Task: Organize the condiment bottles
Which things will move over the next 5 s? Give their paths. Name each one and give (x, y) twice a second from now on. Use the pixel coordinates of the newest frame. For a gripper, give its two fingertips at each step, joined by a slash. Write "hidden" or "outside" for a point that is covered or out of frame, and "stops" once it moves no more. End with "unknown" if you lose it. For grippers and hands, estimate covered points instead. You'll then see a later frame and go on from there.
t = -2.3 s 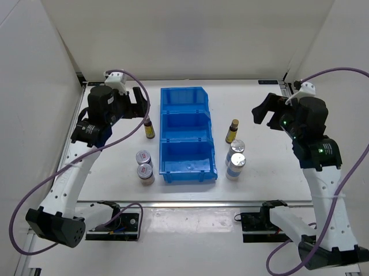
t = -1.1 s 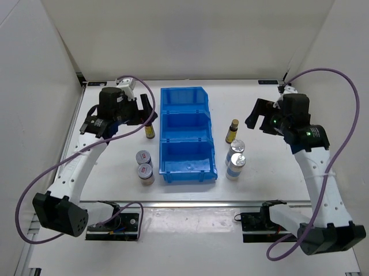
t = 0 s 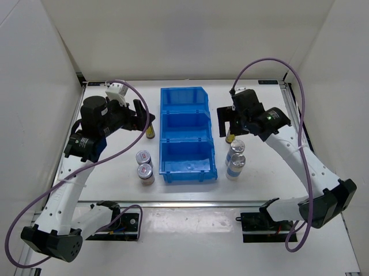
small yellow-label bottle: (232, 132) (232, 132) (232, 132) (232, 132) (233, 127) (228, 123) (209, 143) (205, 154) (203, 159) stops
robot's left gripper: (136, 112)/(154, 116) (133, 116)/(152, 118) (124, 119)/(144, 119) (122, 120)/(143, 120) (122, 120)/(142, 120) (121, 120)/(141, 119) (115, 130)/(135, 125) (121, 137)/(139, 131) (120, 137)/(139, 131) (126, 131)/(144, 126) (137, 122)/(153, 118)
robot's right gripper: (221, 131)/(243, 128) (218, 128)/(238, 124) (227, 125)/(246, 123) (230, 125)/(243, 124) (231, 125)/(238, 125) (225, 113)/(233, 112) (206, 136)/(213, 133) (201, 149)/(207, 147) (199, 153)/(207, 151) (198, 146)/(217, 140) (201, 145)/(221, 138)

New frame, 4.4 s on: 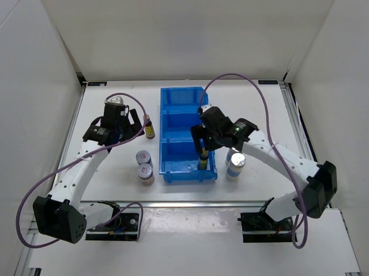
small yellow-label bottle: (149, 127) (149, 127) (149, 127) (147, 123) (160, 125) (179, 147) (176, 157) stops
silver-lidded blue-label shaker: (235, 152) (235, 152) (235, 152) (235, 152) (235, 152) (235, 152) (235, 152) (235, 152) (235, 152) (237, 138) (209, 120)
robot's left gripper: (123, 136)/(142, 130) (135, 122)/(152, 118) (141, 118)/(153, 116) (142, 121)/(148, 120) (151, 105)/(159, 106) (176, 139)/(183, 141) (174, 148)/(180, 151) (173, 149)/(180, 152) (167, 144)/(186, 150) (138, 127)/(159, 127) (131, 136)/(152, 134)
robot's right gripper: (196, 149)/(214, 143) (200, 144)/(220, 138) (206, 144)/(227, 137) (209, 145)/(230, 138) (216, 143)/(238, 137) (228, 139)/(251, 136) (230, 144)/(252, 142) (226, 147)/(247, 146) (229, 148)/(244, 146) (232, 135)/(246, 134) (205, 113)/(219, 109)

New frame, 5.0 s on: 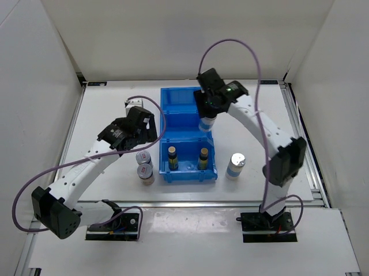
silver-lidded blue-label shaker: (208, 119) (204, 122) (201, 124) stops
silver-lidded blue-label shaker: (235, 166) (235, 166) (235, 166) (236, 166) (231, 141) (204, 120) (182, 123) (179, 124) stops
short white-lidded spice jar: (144, 160) (144, 160) (144, 160) (144, 160) (144, 160) (144, 160) (144, 160) (144, 160) (144, 160) (144, 160) (143, 140)
robot's left gripper: (131, 137)/(152, 135) (126, 144)/(145, 139) (127, 146)/(146, 140) (125, 144)/(143, 139) (125, 148)/(145, 143) (126, 148)/(145, 143) (127, 149)/(146, 145) (129, 151)/(148, 147) (130, 154)/(149, 150) (136, 156)/(150, 154) (136, 147)/(150, 145)
robot's right gripper: (203, 114)/(216, 111) (195, 123)/(207, 119) (206, 122)/(226, 117) (229, 166)/(250, 164) (231, 153)/(245, 152) (193, 111)/(206, 106) (179, 133)/(190, 127) (172, 124)/(188, 116) (176, 117)/(194, 108) (204, 134)/(225, 124) (233, 148)/(257, 142)

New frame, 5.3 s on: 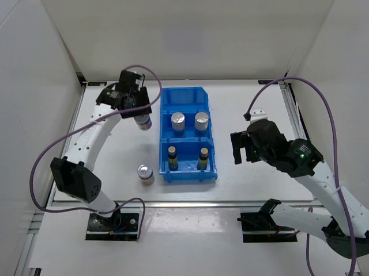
short white-lidded spice jar: (142, 120) (158, 97) (170, 99) (173, 104) stops
short white-lidded spice jar: (146, 174) (146, 174) (146, 174) (146, 174) (146, 174) (146, 174) (146, 174) (146, 174) (149, 173) (153, 119) (184, 97)
robot's left gripper: (134, 115)/(149, 112) (149, 78)/(163, 74) (168, 97)/(180, 96) (167, 102)/(179, 101) (165, 99)/(181, 98) (128, 92)/(149, 87) (128, 164)/(147, 159) (138, 172)/(156, 167) (142, 170)/(155, 166) (143, 106)/(159, 103) (179, 90)/(193, 91)
robot's right gripper: (234, 153)/(258, 147) (238, 153)/(262, 148) (238, 153)/(262, 148) (236, 156)/(260, 151) (235, 157)/(258, 152) (234, 157)/(257, 152) (232, 157)/(254, 152) (232, 157)/(255, 152) (233, 158)/(256, 152) (236, 158)/(259, 153) (240, 160)/(264, 155)

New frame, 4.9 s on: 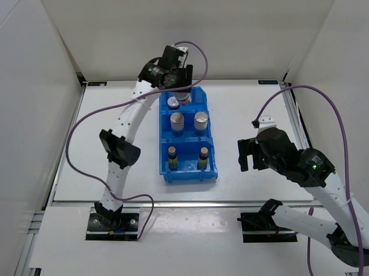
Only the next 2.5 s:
short white-lidded spice jar: (183, 96) (189, 100) (191, 104) stops
robot's left gripper: (177, 89)/(191, 90) (185, 93)/(197, 95) (186, 100)/(198, 101) (182, 103)/(196, 103) (185, 90)/(202, 89) (174, 95)/(194, 98)
robot's right gripper: (240, 160)/(263, 154) (243, 161)/(267, 156) (244, 162)/(268, 157) (243, 162)/(267, 158) (244, 161)/(268, 157) (251, 158)/(276, 156)

